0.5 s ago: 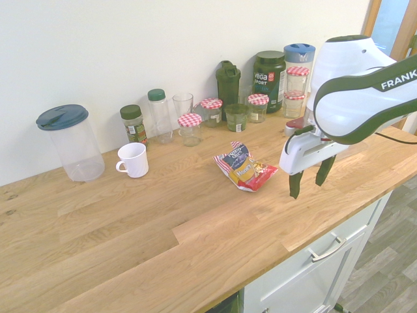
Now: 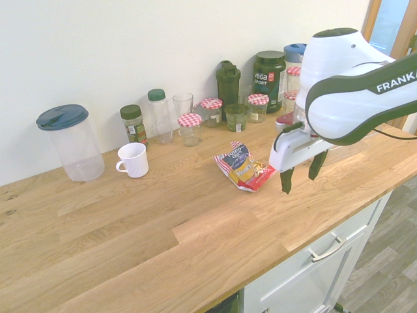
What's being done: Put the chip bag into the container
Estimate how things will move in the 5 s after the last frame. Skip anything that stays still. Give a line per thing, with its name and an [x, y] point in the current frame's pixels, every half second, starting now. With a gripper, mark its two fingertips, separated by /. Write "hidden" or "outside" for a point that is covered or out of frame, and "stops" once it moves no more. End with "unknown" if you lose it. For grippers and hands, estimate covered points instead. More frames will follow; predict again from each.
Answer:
potato chip bag: [244, 168] [244, 168] [244, 168] [244, 168] [243, 167] [241, 167] [240, 166] [265, 152] [295, 136] [324, 120] [326, 124]
robot gripper: [287, 194]/[312, 179] [269, 183]/[293, 169] [251, 172]/[274, 159] [243, 168]/[266, 156] [241, 166]/[259, 156] [242, 163]/[253, 157] [242, 160]/[246, 158] [269, 146]/[272, 145] [300, 129]/[302, 129] [330, 113]/[333, 113] [332, 117]/[335, 117]

